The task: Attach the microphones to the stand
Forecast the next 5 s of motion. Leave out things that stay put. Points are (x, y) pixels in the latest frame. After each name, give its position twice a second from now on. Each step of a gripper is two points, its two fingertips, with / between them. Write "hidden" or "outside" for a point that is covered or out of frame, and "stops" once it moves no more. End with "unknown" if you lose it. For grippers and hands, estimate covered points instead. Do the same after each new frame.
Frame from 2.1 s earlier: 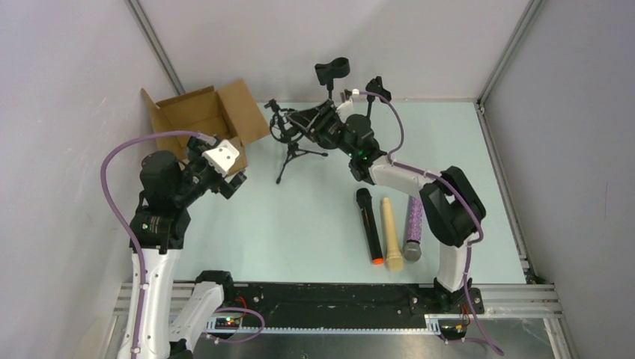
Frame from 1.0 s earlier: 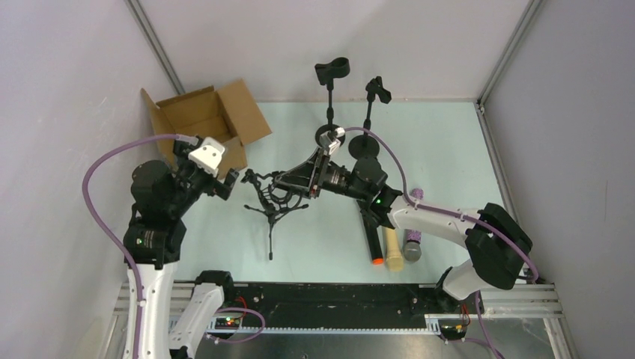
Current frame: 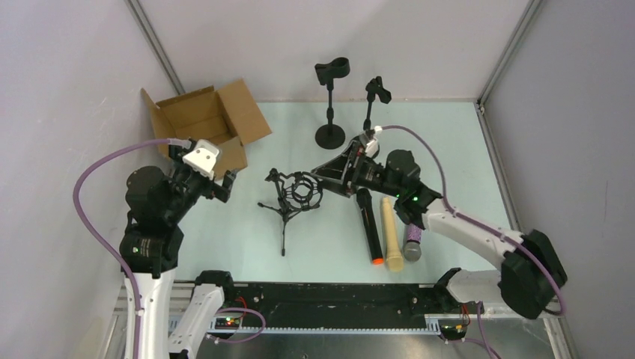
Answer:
black microphone with orange end: (369, 226) (369, 226) (369, 226) (369, 226) (368, 225) (366, 221) (350, 195) (324, 157) (314, 157) (304, 157) (304, 157)
robot's left gripper: (204, 148)/(237, 167) (205, 144)/(238, 162) (199, 148)/(232, 163) (197, 154)/(230, 164) (194, 156)/(228, 166) (197, 158)/(230, 168) (215, 167)/(243, 182) (226, 180)/(251, 197) stops
robot's right gripper: (311, 172)/(318, 183) (360, 179)/(382, 188) (363, 204)/(390, 203) (355, 207)/(376, 206) (356, 212)/(373, 210) (359, 212)/(369, 211) (349, 163)/(361, 160) (307, 148)/(320, 137) (291, 134)/(306, 123) (291, 150)/(306, 140) (295, 152)/(310, 143)

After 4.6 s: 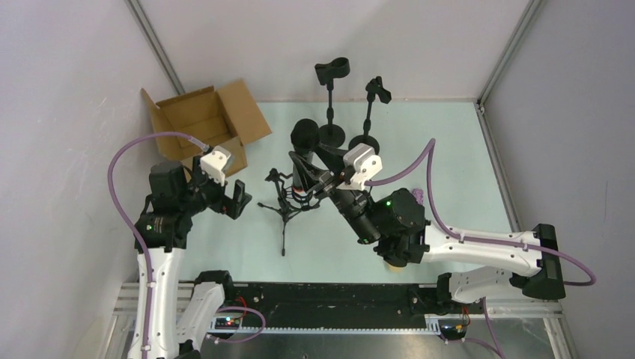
black tripod stand with shock mount: (291, 206) (291, 206) (291, 206) (291, 206) (291, 206) (291, 206) (291, 206) (290, 204) (284, 197) (274, 190) (263, 182)
black microphone with orange end: (303, 157) (304, 157) (305, 158) (305, 163) (303, 178) (303, 192) (303, 192) (302, 190) (295, 183) (284, 174) (272, 166)
robot's left gripper: (225, 180)/(251, 196) (224, 180)/(250, 195) (224, 180)/(250, 195) (222, 179)/(248, 194) (221, 179)/(248, 194) (231, 180)/(255, 197) (255, 185)/(272, 207) (274, 174)/(286, 193) (278, 167)/(280, 171) (276, 166)/(278, 170) (244, 158)/(246, 160)
robot's right gripper: (292, 150)/(307, 140) (295, 153)/(310, 143) (298, 150)/(312, 141) (294, 155)/(308, 146) (292, 167)/(306, 160) (286, 179)/(318, 163) (317, 171)/(350, 153) (345, 171)/(378, 157) (348, 171)/(379, 160) (349, 174)/(377, 164) (349, 177)/(374, 168)

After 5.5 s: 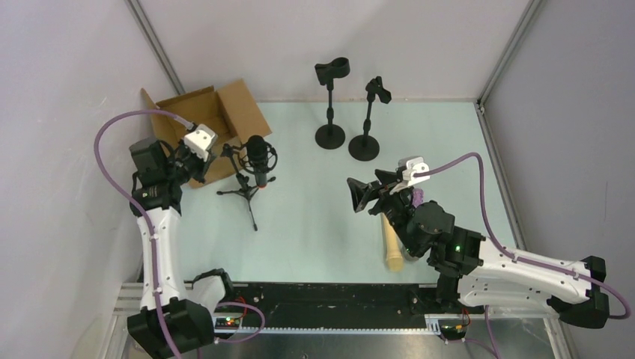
round-base stand with spring clip: (368, 122) (368, 122) (368, 122) (368, 122) (368, 123) (364, 129) (347, 166) (327, 210) (318, 228) stops
robot's left gripper: (217, 155)/(217, 155) (208, 147)/(224, 159) (185, 130)/(217, 144) (173, 130)/(207, 138) (173, 132)/(207, 140) (176, 136)/(210, 143) (187, 137)/(219, 147) (218, 150)/(243, 174) (269, 192)/(275, 231) (288, 173)/(293, 209) (297, 178)/(299, 214)
robot's right gripper: (350, 177)/(375, 170) (358, 164)/(387, 160) (363, 78)/(390, 86) (369, 89)/(397, 91) (367, 102)/(387, 99) (376, 102)/(379, 101) (349, 145)/(353, 144) (340, 193)/(343, 190) (328, 210)/(330, 206) (322, 210)/(323, 206) (318, 208)/(330, 186)

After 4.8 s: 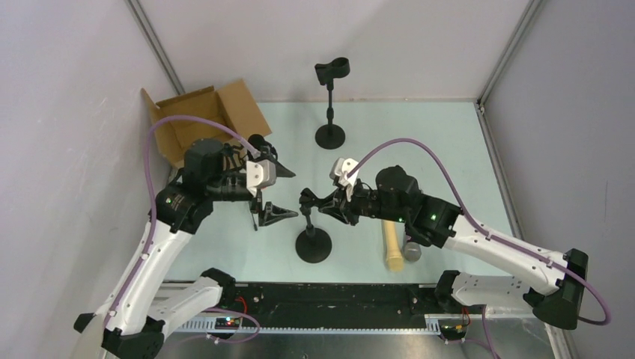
cream microphone: (391, 234) (391, 234) (391, 234) (391, 234) (390, 229) (387, 198) (370, 175) (332, 187) (308, 201) (298, 202) (293, 199)
robot's left gripper: (296, 177)/(299, 213) (291, 175)/(296, 212) (276, 172)/(286, 210) (273, 168)/(284, 207) (270, 163)/(282, 203) (267, 156)/(280, 199) (278, 157)/(284, 197) (293, 168)/(290, 181) (294, 167)/(291, 175) (290, 164)/(290, 168) (283, 166)/(285, 175)
robot's right gripper: (320, 208)/(322, 202) (326, 201)/(344, 175) (378, 190)/(405, 190) (378, 223)/(403, 223) (377, 236)/(394, 235) (378, 222)/(387, 222) (366, 170)/(371, 169) (321, 190)/(324, 191) (297, 207)/(300, 208) (288, 206)/(291, 207) (318, 139)/(323, 148)

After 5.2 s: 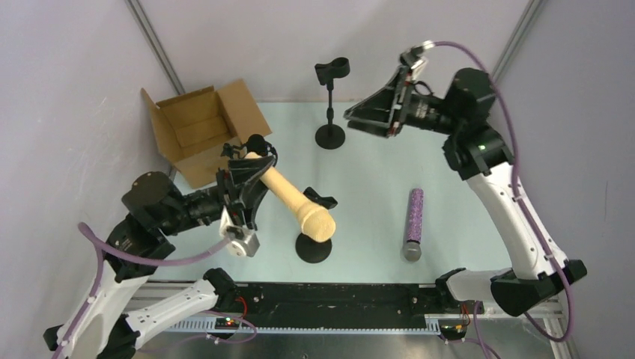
cream microphone: (292, 198) (274, 136) (293, 108) (301, 120) (306, 117) (349, 133) (383, 155) (378, 159) (372, 160) (367, 159) (363, 160)
robot's left gripper: (278, 161)/(281, 172) (274, 131)/(282, 144) (299, 140)/(304, 154) (307, 153)/(310, 167) (309, 149)/(313, 163) (297, 153)/(310, 195) (311, 180)/(317, 218) (312, 179)/(317, 214) (314, 190)/(315, 219) (313, 189)/(314, 214) (313, 195)/(313, 202)
robot's right gripper: (345, 114)/(348, 123) (350, 146)/(355, 125) (320, 154)/(326, 108) (301, 144)/(296, 97) (292, 137)/(287, 119) (329, 135)/(328, 121) (369, 159)/(373, 146) (365, 161)/(369, 150) (358, 156)/(362, 146) (353, 158)/(358, 148) (351, 156)/(357, 148)

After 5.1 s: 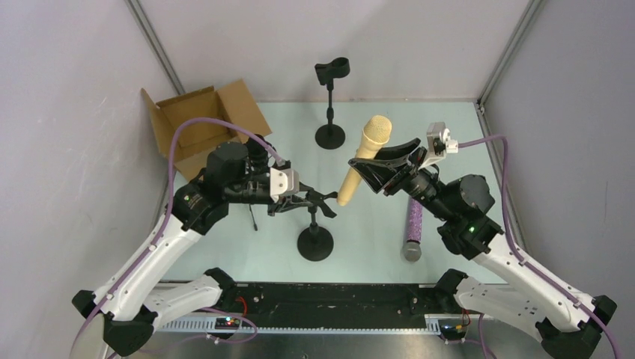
cream microphone: (363, 160) (359, 172) (350, 182) (351, 183) (345, 185) stops
robot's left gripper: (313, 195)/(313, 202) (311, 193)/(312, 200) (310, 192)/(311, 200) (309, 191)/(311, 198) (310, 191)/(311, 199) (307, 179)/(312, 210) (306, 177)/(313, 212) (305, 175)/(312, 210) (283, 155)/(297, 191) (255, 146)/(277, 184) (253, 146)/(276, 181)
robot's right gripper: (351, 157)/(357, 149) (350, 172)/(356, 165) (338, 179)/(347, 173) (339, 178)/(348, 173) (334, 180)/(343, 175) (332, 181)/(342, 176) (329, 183)/(343, 175) (324, 189)/(351, 171) (334, 219)/(353, 192) (326, 251)/(341, 231) (311, 230)/(325, 215)

